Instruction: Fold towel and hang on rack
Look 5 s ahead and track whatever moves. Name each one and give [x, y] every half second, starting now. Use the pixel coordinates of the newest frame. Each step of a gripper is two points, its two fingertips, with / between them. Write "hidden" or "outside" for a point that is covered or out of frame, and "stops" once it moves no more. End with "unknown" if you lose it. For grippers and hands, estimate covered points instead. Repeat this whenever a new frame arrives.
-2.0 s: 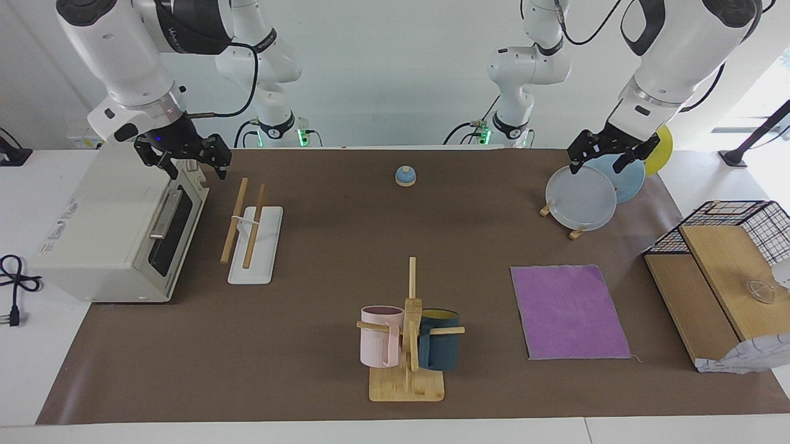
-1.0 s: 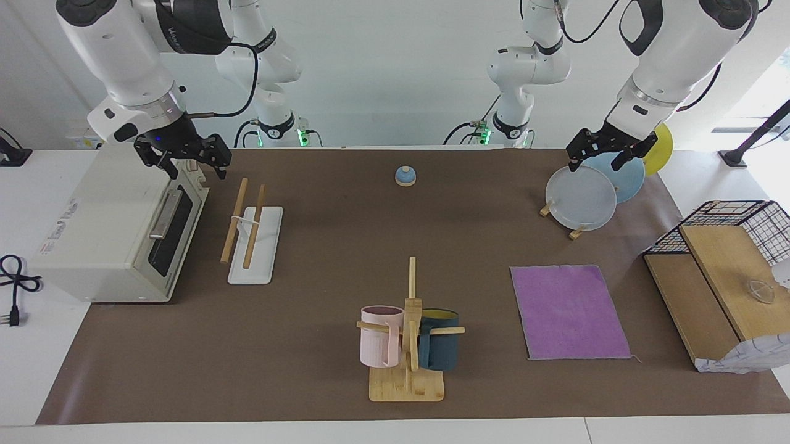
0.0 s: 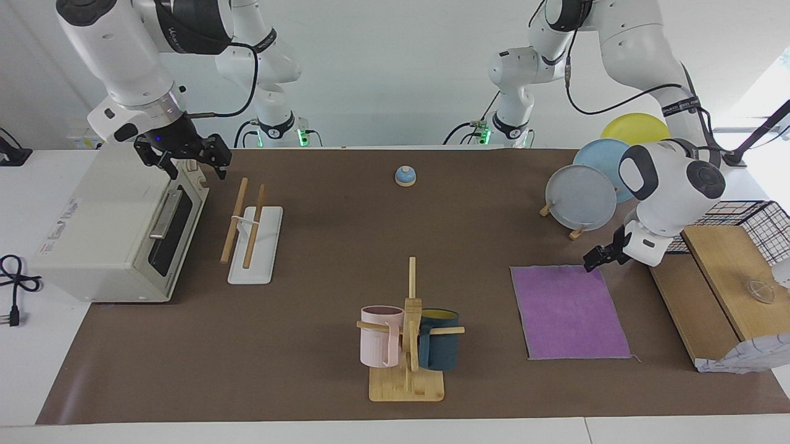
purple and grey towel: [569, 311] [569, 311] [569, 311] [569, 311] [570, 311] [549, 307] [532, 303] stops
robot's left gripper: [591, 273]/[620, 265] [593, 279]/[617, 273] [601, 278]/[606, 276] [602, 276]/[602, 276] [610, 275]/[610, 275] [553, 263]/[554, 263] [513, 260]/[518, 260] [526, 260]/[557, 258] [537, 272]/[566, 270] [533, 283]/[555, 281] [534, 284]/[549, 283]

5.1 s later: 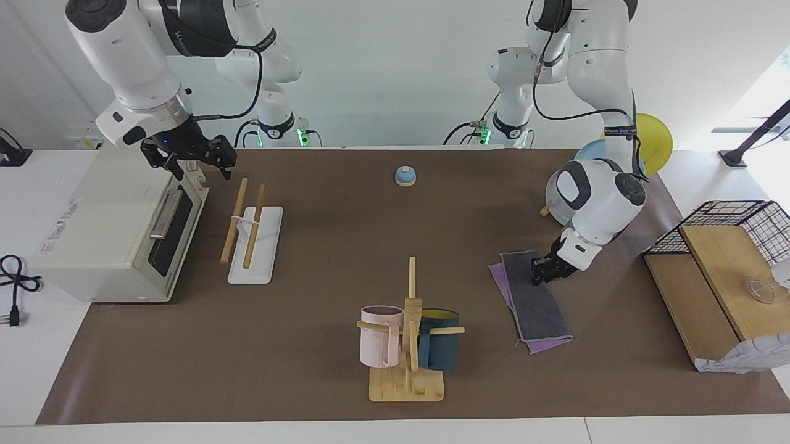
purple and grey towel: [532, 302] [533, 302] [543, 295] [517, 261] [487, 240] [458, 219] [438, 217] [435, 218] [429, 220] [405, 228] [380, 236]
robot's left gripper: [536, 284]/[545, 284] [538, 284]/[539, 284] [544, 276]/[545, 276] [525, 255]/[525, 254] [501, 232]/[500, 231] [471, 211]/[470, 210] [456, 211]/[455, 209] [456, 211]/[455, 210] [456, 212]/[455, 210] [455, 215]/[445, 200] [491, 229]/[472, 197]
robot's right gripper: [181, 176]/[226, 176] [185, 177]/[228, 177] [200, 180]/[242, 178] [251, 179]/[276, 185] [315, 181]/[317, 200] [387, 190]/[385, 212] [411, 194]/[411, 213] [418, 201]/[419, 215] [419, 213]/[419, 213] [419, 213]/[419, 213] [372, 217]/[373, 217]

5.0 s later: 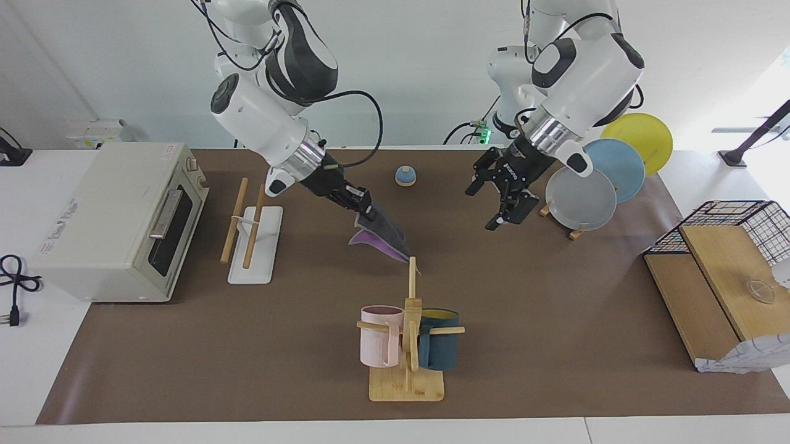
purple and grey towel: [381, 236] [344, 236] [304, 235] [257, 232] [236, 226] [236, 225] [247, 228] stops
robot's left gripper: [490, 228]/[471, 197] [556, 231]/[550, 207] [569, 227]/[589, 212] [583, 204]/[620, 198] [574, 186]/[614, 183] stops
robot's right gripper: [374, 217]/[374, 217] [320, 214]/[321, 214] [257, 214]/[258, 214] [219, 213]/[219, 213] [198, 210]/[199, 210] [197, 208]/[203, 208] [175, 207]/[207, 205] [158, 192]/[200, 189] [169, 191]/[210, 188] [167, 188]/[211, 186] [167, 185]/[211, 184]

